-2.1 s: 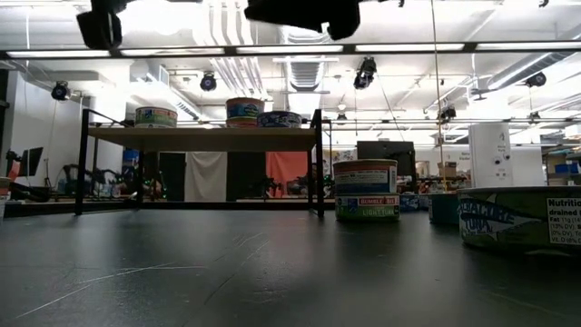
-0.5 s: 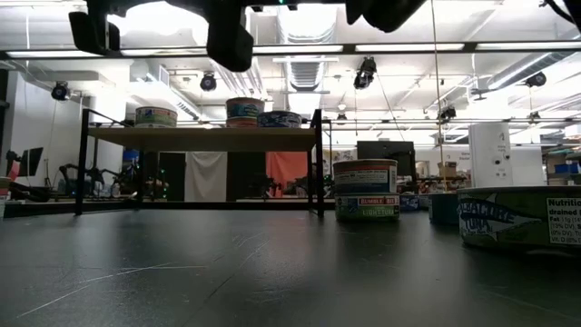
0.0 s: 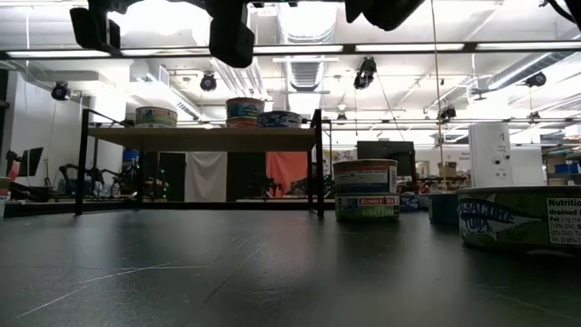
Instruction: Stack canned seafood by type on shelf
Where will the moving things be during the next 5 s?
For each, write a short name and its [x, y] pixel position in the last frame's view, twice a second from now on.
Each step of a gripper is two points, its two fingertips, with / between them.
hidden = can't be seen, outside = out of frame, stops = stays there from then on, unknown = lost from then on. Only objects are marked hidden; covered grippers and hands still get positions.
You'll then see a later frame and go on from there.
red seafood can: hidden hidden hidden hidden [192, 4] [200, 24] [199, 43] [197, 52] [198, 38] [196, 35] [198, 47]
left gripper: outside [178, 18]/[174, 0] [180, 26]/[176, 0] [181, 28]/[178, 0] [175, 14]/[172, 0] [170, 5]/[169, 0] [160, 14]/[162, 5] [169, 50]/[164, 30] [160, 33]/[152, 5] [169, 27]/[163, 3] [151, 21]/[144, 12]
right gripper: outside [145, 0]/[168, 0] [145, 0]/[168, 0] [141, 1]/[166, 0] [161, 8]/[182, 1] [199, 42]/[205, 9] [193, 58]/[210, 29] [191, 65]/[209, 38] [191, 52]/[209, 25] [189, 49]/[207, 22] [194, 60]/[210, 33]

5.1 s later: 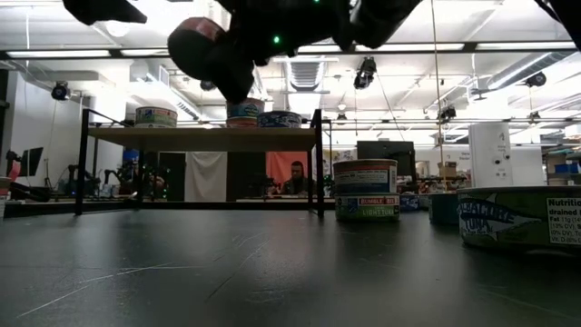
red seafood can: [199, 49] [193, 52] [197, 52] [196, 65] [198, 65] [182, 29] [180, 53] [184, 91] [193, 103] [197, 108] [196, 108]
left gripper: [147, 20]/[141, 14] [133, 11]/[127, 6] [127, 15]/[122, 10] [127, 15]/[122, 10] [124, 17]/[129, 1] [123, 16]/[129, 2] stops
right gripper: [195, 62]/[211, 35] [191, 64]/[206, 40] [194, 64]/[209, 42] [194, 77]/[208, 55] [197, 77]/[210, 55] [182, 42]/[194, 19] [181, 65]/[192, 43] [184, 103]/[193, 83] [196, 115]/[201, 95] [200, 120]/[202, 100] [200, 119]/[199, 100]

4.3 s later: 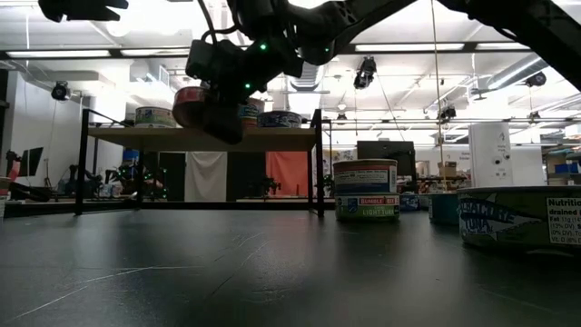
left gripper: [121, 18]/[129, 6] [121, 18]/[129, 6] [121, 18]/[129, 6] [122, 21]/[129, 7] [133, 39]/[133, 20] [140, 57]/[142, 48] [150, 73]/[151, 69] [168, 84]/[170, 81] [184, 95]/[186, 92] [187, 104]/[189, 100] [185, 108]/[187, 105]
right gripper: [201, 120]/[203, 100] [200, 119]/[200, 100] [199, 119]/[198, 101] [199, 118]/[195, 101] [200, 119]/[196, 102] [199, 118]/[195, 101] [197, 118]/[194, 101] [198, 119]/[194, 102] [199, 121]/[193, 108] [199, 125]/[190, 117] [198, 126]/[189, 122]

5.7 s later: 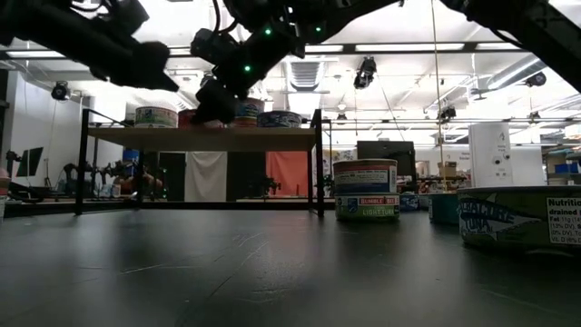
left gripper: [177, 92]/[180, 88] [167, 69]/[169, 64] [160, 45]/[162, 40] [175, 45]/[177, 39] [192, 64]/[195, 60] [196, 96]/[200, 93] [193, 110]/[197, 108] [189, 114]/[193, 112] [187, 114]/[191, 112] [195, 107]/[199, 104] [194, 109]/[198, 106]
right gripper: [195, 125]/[190, 122] [201, 100]/[197, 96] [239, 90]/[235, 87] [266, 69]/[262, 64] [293, 59]/[290, 55] [305, 64]/[301, 59] [306, 65]/[302, 61] [306, 65]/[302, 61] [306, 66]/[303, 62] [307, 69]/[303, 64] [308, 71]/[304, 66]

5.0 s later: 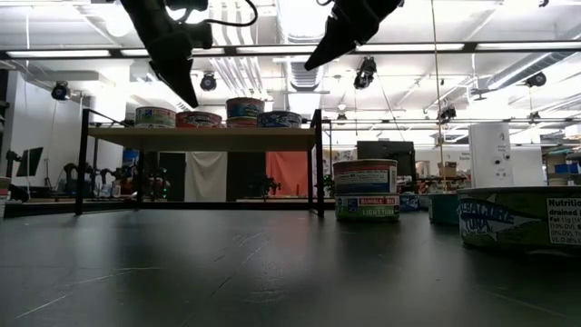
left gripper: [194, 109]/[198, 106] [190, 111]/[193, 109] [192, 116]/[195, 114] [188, 119]/[192, 117] [188, 108]/[192, 106] [186, 114]/[191, 113] [186, 115]/[191, 114] [190, 123]/[193, 121] [191, 126]/[194, 124] [191, 98]/[195, 95] [200, 46]/[203, 42]
right gripper: [308, 71]/[304, 66] [308, 72]/[304, 67] [308, 72]/[304, 68] [308, 73]/[304, 68] [308, 73]/[304, 68] [308, 73]/[304, 68] [309, 74]/[305, 69] [309, 74]/[305, 69] [309, 74]/[305, 69] [304, 73]/[301, 69] [290, 71]/[287, 65]

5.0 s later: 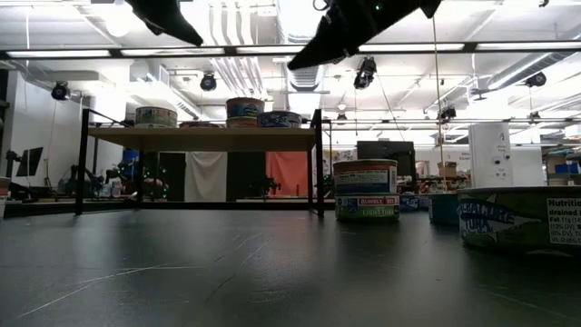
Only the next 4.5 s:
left gripper: [200, 46]/[203, 42] [212, 45]/[215, 40] [223, 34]/[226, 28] [235, 62]/[239, 56] outside outside outside outside outside [197, 15]/[200, 9]
right gripper: [290, 71]/[287, 65] [288, 68]/[284, 63] [288, 67]/[284, 62] [288, 67]/[284, 62] [288, 67]/[284, 62] [288, 67]/[284, 62] [288, 67]/[284, 62] [287, 66]/[283, 61] [297, 66]/[294, 60] [356, 77]/[353, 72]

